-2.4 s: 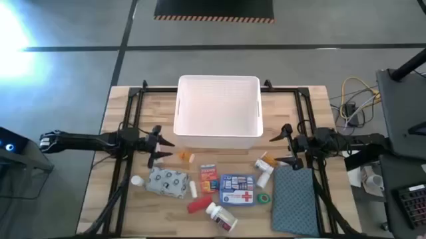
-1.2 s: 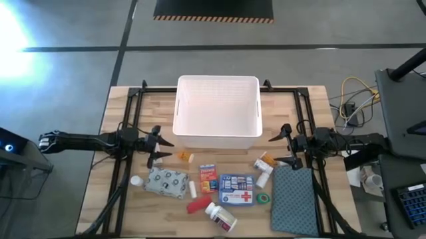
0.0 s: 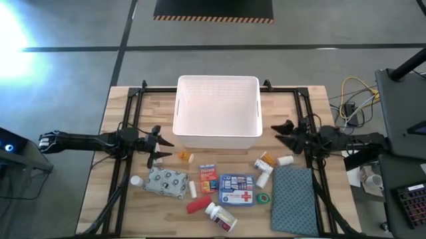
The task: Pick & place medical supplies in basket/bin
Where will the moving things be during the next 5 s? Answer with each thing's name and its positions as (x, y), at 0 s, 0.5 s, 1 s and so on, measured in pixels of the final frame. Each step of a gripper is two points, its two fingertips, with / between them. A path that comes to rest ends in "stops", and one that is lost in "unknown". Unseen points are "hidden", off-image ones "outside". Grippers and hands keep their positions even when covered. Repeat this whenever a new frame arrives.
robot's right gripper: (275, 134)/(271, 126) (314, 111)/(301, 103) (304, 116)/(288, 111) (276, 132)/(282, 125) (284, 144)/(293, 132) (287, 152)/(289, 137) (290, 162)/(287, 150) (285, 166)/(284, 152) (282, 165)/(282, 155) (277, 169)/(277, 158) (279, 169)/(280, 158)

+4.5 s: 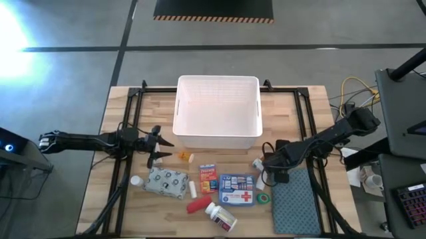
robot's left gripper: (174, 148)/(173, 155) (174, 148)/(173, 155) (174, 148)/(173, 155) (174, 148)/(173, 155) (174, 148)/(173, 155) (174, 148)/(173, 155) (174, 148)/(173, 155) (174, 144)/(173, 151) (175, 140)/(173, 142) (176, 146)/(175, 145) (175, 147)/(178, 147)
robot's right gripper: (277, 169)/(277, 158) (279, 169)/(280, 158) (283, 170)/(280, 156) (287, 167)/(284, 156) (280, 163)/(280, 157) (259, 148)/(262, 141) (235, 101)/(244, 92) (228, 102)/(238, 85) (232, 106)/(244, 90) (233, 105)/(245, 89) (234, 108)/(245, 93)

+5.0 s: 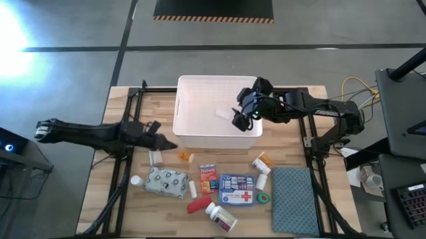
tall white bottle: (155, 152) (155, 152) (155, 152) (155, 153) (152, 154) (154, 155) (172, 122) (192, 106) (208, 112) hidden hidden
robot's left gripper: (175, 147)/(178, 147) (136, 139)/(143, 142) (143, 143)/(150, 144) (148, 145)/(155, 145) (149, 149)/(158, 149) (153, 151)/(159, 151) (150, 132)/(155, 133) (189, 88)/(195, 93) (181, 111)/(189, 122) (158, 165)/(159, 178) (140, 178)/(140, 192)
robot's right gripper: (234, 108)/(245, 93) (234, 108)/(245, 92) (234, 109)/(245, 93) (234, 110)/(245, 94) (235, 109)/(245, 93) (235, 107)/(246, 91) (243, 100)/(255, 84) (246, 99)/(258, 84) (251, 102)/(263, 87) (251, 105)/(262, 90) (247, 113)/(256, 97)

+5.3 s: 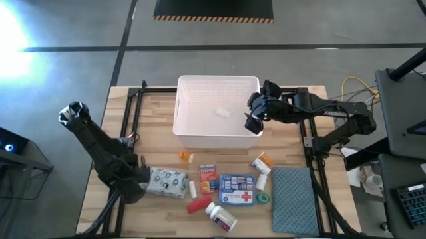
white gauze roll: (140, 183) (140, 181) (141, 181) (141, 179) (166, 142) (188, 124) (201, 123) (210, 122) stops
robot's left gripper: (137, 176)/(137, 189) (135, 173)/(135, 185) (138, 177)/(138, 188) (140, 182)/(141, 189) (164, 129)/(168, 137) (200, 114)/(203, 121) (208, 101)/(213, 108) (190, 107)/(197, 121) (183, 121)/(191, 134) (181, 121)/(191, 133) (182, 119)/(192, 131)
robot's right gripper: (246, 113)/(255, 97) (245, 113)/(255, 97) (244, 112)/(254, 97) (244, 112)/(254, 96) (248, 104)/(259, 87) (257, 111)/(267, 95) (262, 108)/(273, 92) (274, 135)/(287, 125) (267, 161)/(278, 152) (264, 161)/(274, 152) (262, 161)/(269, 152)

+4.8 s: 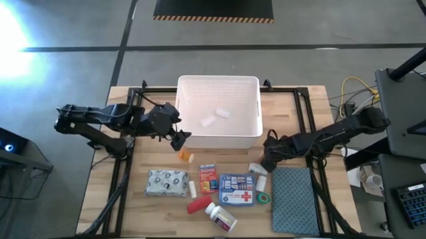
orange pill bottle: (266, 160) hidden (257, 145) (237, 130) (223, 120) stops
orange pill bottle: (186, 156) (186, 156) (186, 156) (186, 156) (186, 156) (186, 156) (186, 156) (186, 156) (188, 159) (189, 163) (182, 167)
robot's left gripper: (181, 120)/(191, 132) (182, 120)/(192, 131) (183, 122)/(193, 133) (181, 130)/(190, 142) (173, 166)/(176, 183) (179, 154)/(180, 170) (183, 149)/(183, 163) (183, 151)/(184, 162) (186, 152)/(186, 162) (190, 158)/(190, 165) (178, 163)/(180, 170)
robot's right gripper: (263, 161)/(272, 151) (261, 161)/(265, 155) (250, 152)/(252, 146) (235, 109)/(243, 100) (237, 110)/(245, 94) (254, 107)/(264, 92) stops

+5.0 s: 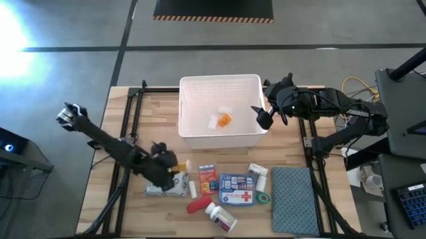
orange pill bottle: (182, 167) (193, 102) (206, 115) stops
green tape roll: (263, 199) (263, 199) (263, 199) (263, 199) (263, 197) (265, 198) hidden hidden hidden hidden (264, 138)
robot's left gripper: (178, 163)/(180, 170) (189, 98)/(196, 105) (198, 108)/(206, 121) (197, 128)/(203, 142) (193, 133)/(199, 147) (191, 134)/(197, 147) (191, 134)/(197, 148) (191, 137)/(197, 150) (190, 141)/(196, 155) stops
robot's right gripper: (252, 107)/(263, 92) (253, 111)/(263, 95) (272, 160)/(279, 144) (272, 203)/(274, 186) (263, 212)/(266, 196) (263, 207)/(268, 191) (267, 200)/(271, 184) (266, 200)/(265, 184) (265, 202)/(266, 186) (265, 198)/(266, 189) (261, 160)/(264, 152)

